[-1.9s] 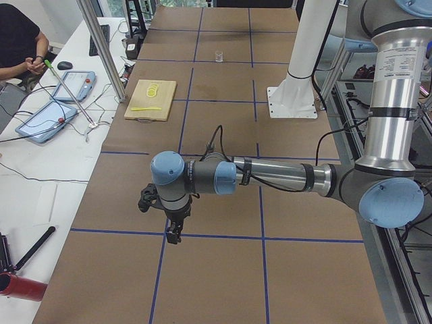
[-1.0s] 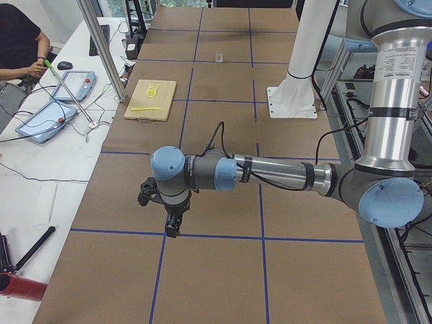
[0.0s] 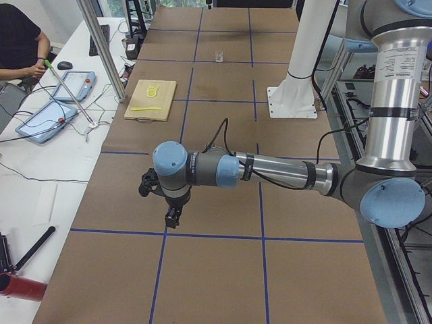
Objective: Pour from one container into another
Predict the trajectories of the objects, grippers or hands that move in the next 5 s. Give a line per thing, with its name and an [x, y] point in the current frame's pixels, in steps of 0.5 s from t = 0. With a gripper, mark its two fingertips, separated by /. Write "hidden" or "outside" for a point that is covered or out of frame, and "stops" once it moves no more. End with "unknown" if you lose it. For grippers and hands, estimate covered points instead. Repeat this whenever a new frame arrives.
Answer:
robot's left gripper: [176, 223]/[186, 200] [175, 219]/[186, 196] [167, 203]/[181, 183] [171, 175]/[182, 157] [185, 155]/[194, 138] [196, 146]/[200, 129] [207, 144]/[209, 128] [215, 153]/[216, 138] [216, 157]/[217, 142] [214, 160]/[215, 147] [213, 161]/[214, 149]

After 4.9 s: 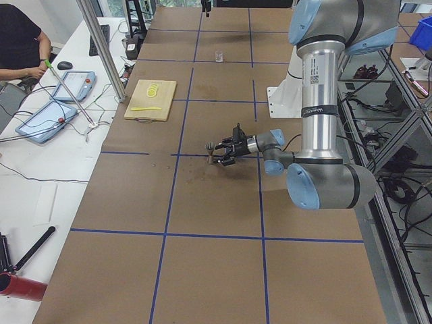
steel jigger: [210, 153] [210, 153] [210, 153] [210, 153] [210, 153] [210, 153] [209, 151] [209, 147] [210, 142] [210, 138] [210, 135]
robot's left gripper: [213, 162]/[214, 149] [212, 161]/[213, 150] [210, 160]/[211, 149] [209, 160]/[209, 150] [207, 159]/[208, 151] [206, 158]/[207, 152] [206, 156]/[206, 153] [205, 145]/[206, 142] [206, 140]/[206, 137] stops
robot's right gripper: [208, 18]/[204, 14] [207, 18]/[204, 14] [207, 18]/[204, 14] [207, 18]/[204, 14] [207, 18]/[204, 13] [207, 18]/[203, 13] [207, 18]/[203, 13] [202, 18]/[198, 13] [198, 28]/[194, 22] [209, 36]/[207, 31] [217, 44]/[216, 38]

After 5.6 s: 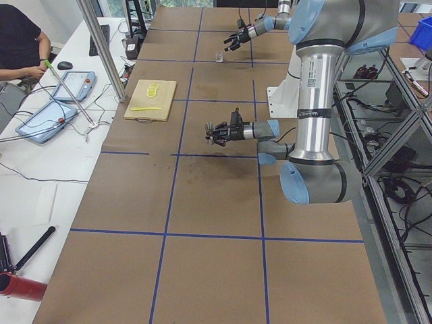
steel jigger: [210, 134] [210, 134] [210, 134] [210, 134] [210, 133] [209, 133] [209, 133] [209, 134] [209, 134] [210, 127] [210, 117]
robot's left gripper: [205, 138]/[206, 134] [205, 137]/[206, 134] [205, 137]/[206, 134] [205, 137]/[206, 134] [205, 137]/[206, 134] [205, 137]/[206, 133] [205, 137]/[205, 134] [204, 138]/[205, 135] [204, 138]/[205, 134] [205, 135]/[206, 131] [206, 123]/[207, 120]
robot's right gripper: [224, 51]/[223, 44] [224, 56]/[224, 49] [223, 61]/[223, 54] [223, 62]/[223, 55] [220, 61]/[220, 54] [219, 61]/[219, 54] [218, 62]/[218, 55] [217, 63]/[217, 56] [216, 62]/[216, 57] [212, 60]/[212, 56] [206, 59]/[205, 54]

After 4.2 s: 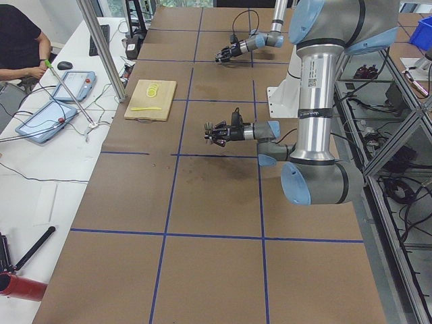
steel jigger: [209, 134] [210, 124] [211, 113] [211, 103] [210, 97] [208, 92] [208, 88] [208, 86] stops
small clear glass: [218, 56] [214, 56] [211, 56] [207, 57] [208, 58] stops
robot's left gripper: [204, 137]/[205, 134] [206, 131]/[206, 128] [207, 119]/[208, 116] [208, 107]/[209, 104] [206, 101]/[207, 99] [205, 95]/[207, 92] [205, 93]/[206, 91] [205, 94]/[206, 92] [206, 91]/[207, 89] [206, 87]/[208, 85] [207, 88]/[208, 86]
robot's right gripper: [215, 61]/[215, 57] [209, 60]/[209, 55] [205, 59]/[204, 54] [204, 61]/[203, 57] [204, 62]/[202, 57] [207, 63]/[205, 58] [209, 66]/[206, 61] stops

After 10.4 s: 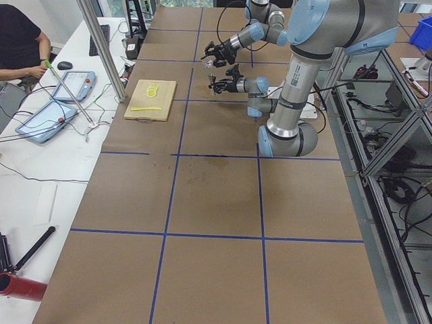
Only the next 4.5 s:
steel jigger: [213, 84] [213, 84] [213, 84] [212, 91] [212, 101] [213, 124] [214, 146] [219, 148] stops
small clear glass: [208, 62] [207, 61] [206, 59] [206, 55] [206, 51] [205, 48] stops
robot's left gripper: [209, 87]/[211, 85] [209, 87]/[211, 85] [209, 86]/[211, 84] [208, 90]/[210, 88] [208, 102]/[210, 100] [209, 128]/[211, 126] [209, 150]/[211, 147] [214, 150]/[215, 147] stops
robot's right gripper: [206, 65]/[201, 59] [205, 65]/[201, 58] [206, 65]/[202, 56] [205, 60]/[203, 53] [204, 55]/[202, 49] [201, 51]/[200, 45] stops

